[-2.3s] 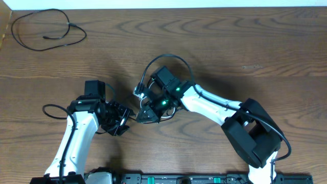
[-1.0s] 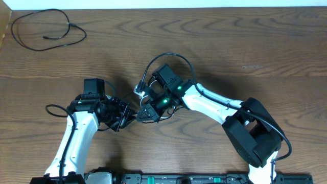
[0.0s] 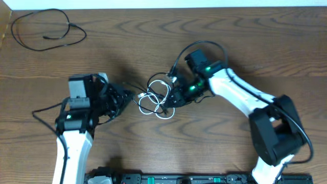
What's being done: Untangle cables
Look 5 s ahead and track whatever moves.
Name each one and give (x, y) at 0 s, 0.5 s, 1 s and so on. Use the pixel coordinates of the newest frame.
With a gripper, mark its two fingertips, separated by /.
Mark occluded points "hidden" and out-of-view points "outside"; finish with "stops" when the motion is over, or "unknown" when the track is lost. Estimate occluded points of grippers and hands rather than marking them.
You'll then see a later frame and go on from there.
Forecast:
black cable: (149, 94) (135, 77) (130, 67) (140, 68) (148, 69) (150, 70) (145, 62) (124, 42) (74, 61) hidden (25, 84)
coiled white cable: (156, 100) (142, 90) (134, 85) (134, 88) (134, 91) stops
robot's left gripper: (134, 92)/(134, 91) (131, 41)/(131, 40) outside (134, 5)/(134, 3) (158, 14)/(158, 13) (158, 13)/(158, 12) (135, 17)/(135, 16) outside outside outside outside
robot's right gripper: (165, 105)/(169, 104) (174, 101)/(180, 100) (173, 101)/(180, 100) (163, 94)/(166, 93) (150, 83)/(161, 73) (149, 86)/(167, 77) (178, 79)/(198, 79) (180, 84)/(201, 84) (182, 91)/(202, 91) stops

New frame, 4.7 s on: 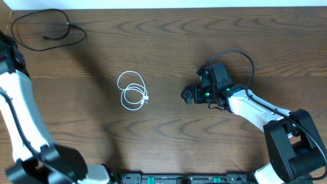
black cable: hidden (25, 84) (24, 92) (26, 92) (30, 90) stops
robot's left gripper: outside outside (5, 87)/(8, 84) (5, 94)/(20, 79) outside outside/(5, 68) (11, 90)/(25, 76) (22, 87)/(30, 78) (43, 89)/(44, 88) (55, 87)/(56, 87) (53, 92)/(54, 91)

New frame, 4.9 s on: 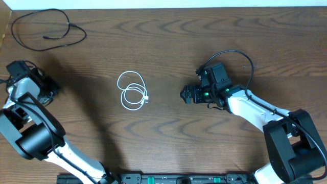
black cable: (29, 89) (27, 89) (19, 90) (17, 91) stops
robot's left gripper: (54, 92)/(55, 92) (46, 93)/(46, 92) (31, 99)/(33, 97) (29, 90)/(42, 78) (75, 72)/(82, 58) (119, 88)/(134, 81) (121, 85)/(130, 81) (125, 87)/(134, 76) (131, 92)/(137, 80) (128, 97)/(132, 86) (129, 93)/(131, 86)

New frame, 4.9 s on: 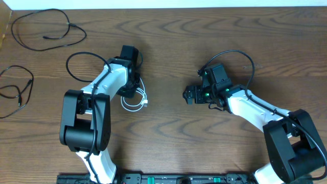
coiled white cable: (133, 93) (129, 93) hidden hidden hidden (53, 79) stops
robot's left gripper: (129, 94)/(131, 86) (128, 88)/(128, 85) (109, 54)/(109, 53) (70, 66)/(70, 65) (49, 71)/(49, 70) (48, 77)/(49, 74) (49, 88)/(54, 68) (72, 60)/(78, 40) (116, 80)/(134, 69) (99, 93)/(123, 86) (98, 103)/(121, 96)
robot's right gripper: (184, 94)/(204, 94) (184, 94)/(204, 94) (184, 94)/(204, 94) (184, 95)/(204, 94) (184, 95)/(204, 94) (185, 94)/(206, 94) (185, 94)/(206, 94) (181, 97)/(200, 97) (200, 97)/(221, 101) (229, 111)/(257, 110) (240, 113)/(269, 113)

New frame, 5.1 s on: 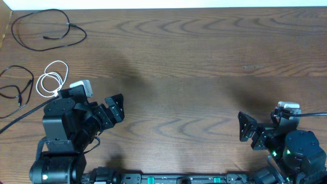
robot's right gripper: (240, 113)/(269, 113) (240, 113)/(269, 113) (247, 119)/(278, 122) (261, 119)/(290, 130) (265, 109)/(292, 120) (252, 102)/(283, 102) (250, 100)/(280, 100) (248, 102)/(278, 102) stops

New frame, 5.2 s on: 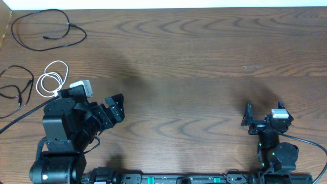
robot's left gripper: (98, 103)/(121, 96) (99, 103)/(122, 96) (98, 111)/(122, 103) (92, 127)/(117, 119) (96, 125)/(119, 119) (98, 124)/(121, 120) (98, 119)/(121, 116) (101, 106)/(124, 105) (100, 100)/(124, 101) (104, 100)/(128, 103) (101, 103)/(126, 104)

